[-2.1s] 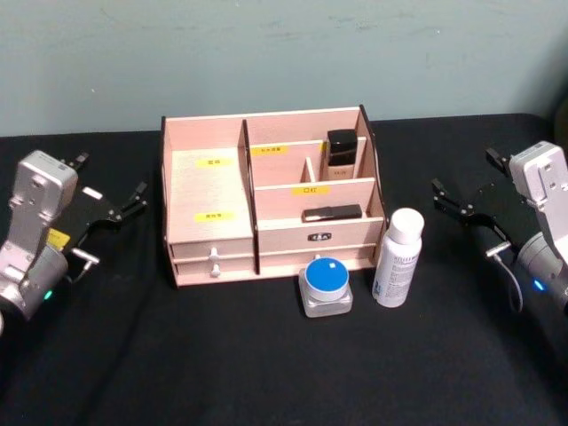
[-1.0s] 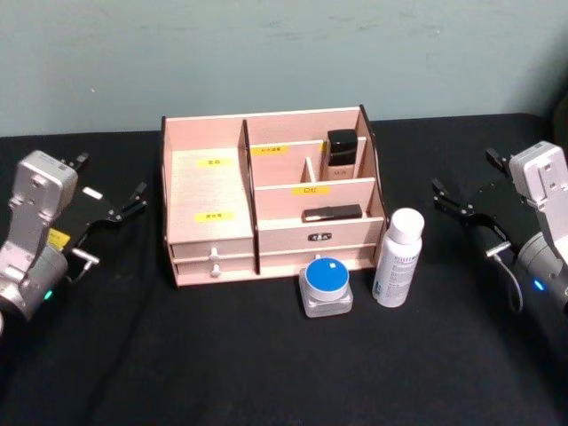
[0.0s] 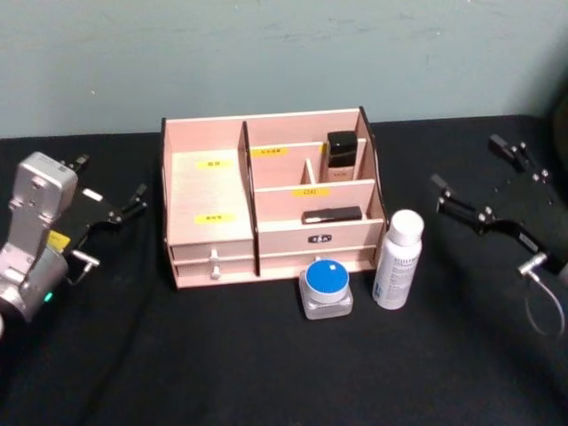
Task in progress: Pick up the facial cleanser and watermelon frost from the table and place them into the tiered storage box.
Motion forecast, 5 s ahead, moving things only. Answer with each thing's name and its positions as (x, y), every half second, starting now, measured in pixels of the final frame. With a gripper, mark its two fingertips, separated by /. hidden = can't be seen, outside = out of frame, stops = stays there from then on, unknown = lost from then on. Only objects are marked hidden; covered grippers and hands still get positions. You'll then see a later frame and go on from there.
white facial cleanser bottle: (398, 259) (398, 259) (398, 259) (398, 259) (398, 259) (398, 259) (398, 259) (399, 257) (401, 256) (402, 248) (400, 231)
robot's right gripper: (437, 181)/(492, 144) (420, 226)/(471, 184) (411, 261)/(457, 222) (406, 272)/(450, 237) (393, 259)/(435, 226) (381, 252)/(422, 221) (375, 252)/(415, 221) (378, 249)/(412, 223) (383, 245)/(407, 226) (384, 242)/(409, 222) (381, 223)/(407, 200)

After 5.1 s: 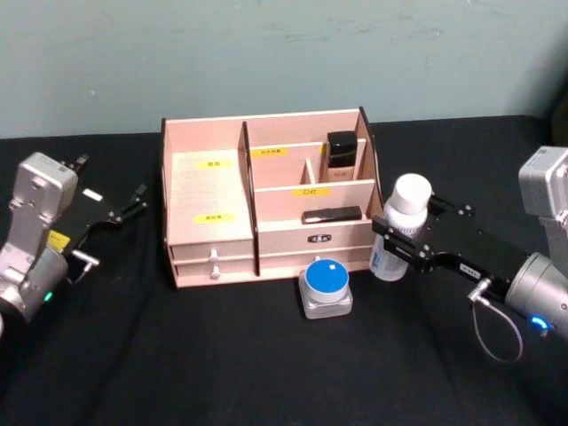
white facial cleanser bottle: (400, 228) (370, 213) (340, 188) (320, 154) (304, 133) (296, 128) (292, 130) (290, 139) (290, 149) (290, 155) (289, 157)
robot's right gripper: (379, 220)/(404, 196) (344, 209)/(370, 182) (315, 184)/(340, 159) (298, 145)/(324, 122) (281, 124)/(307, 101) (275, 119)/(301, 98) (270, 122)/(295, 101) (269, 130)/(294, 110) (272, 143)/(296, 123) (272, 150)/(295, 130) (268, 153)/(300, 126)

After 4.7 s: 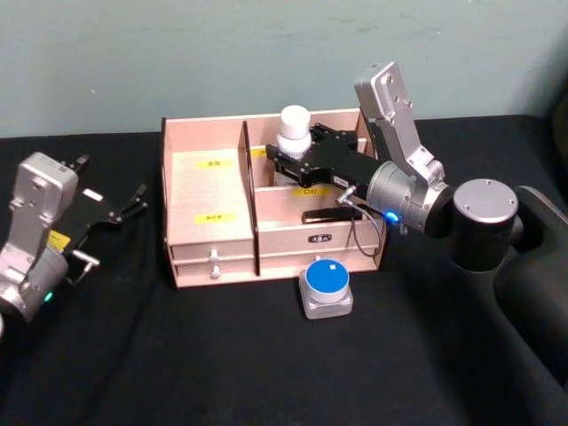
robot's right gripper: (272, 150)/(295, 130) (266, 155)/(304, 123) (272, 153)/(311, 116) (285, 163)/(327, 121) (301, 218)/(346, 173) (324, 267)/(370, 225) (330, 294)/(378, 257) (327, 305)/(375, 270) (318, 304)/(365, 269) (310, 301)/(355, 267) (306, 297)/(350, 263)

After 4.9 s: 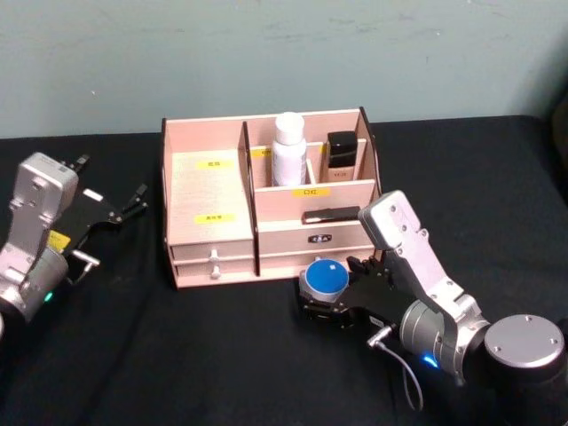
clear jar with blue lid: (326, 289) (326, 289) (326, 289) (325, 290) (324, 291) (324, 291) (321, 290) (308, 281) (268, 261) (237, 232) (224, 209)
robot's right gripper: (308, 297)/(352, 263) (302, 295)/(345, 262) (300, 297)/(343, 263) (302, 295)/(341, 264) (305, 291)/(337, 266) (305, 292)/(337, 267) (302, 290)/(334, 264) (291, 281)/(322, 254) (247, 263)/(279, 233) (210, 230)/(244, 201) (200, 204)/(235, 178)

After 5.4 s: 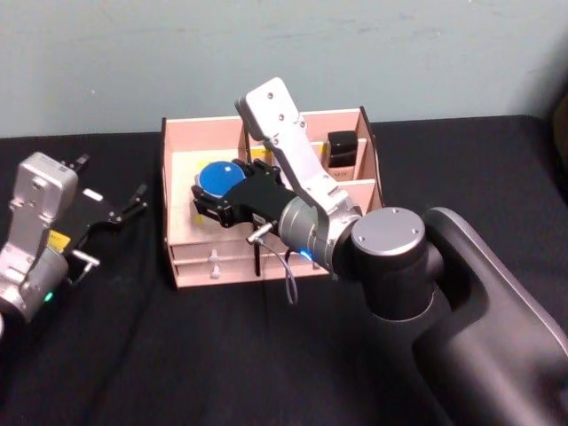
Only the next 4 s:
robot's right gripper: (201, 191)/(236, 167) (201, 189)/(236, 166) (199, 191)/(234, 168) (194, 191)/(242, 160) (202, 168)/(253, 133) (281, 128)/(337, 97) (371, 115)/(429, 95) (394, 120)/(450, 105) (393, 130)/(447, 116)

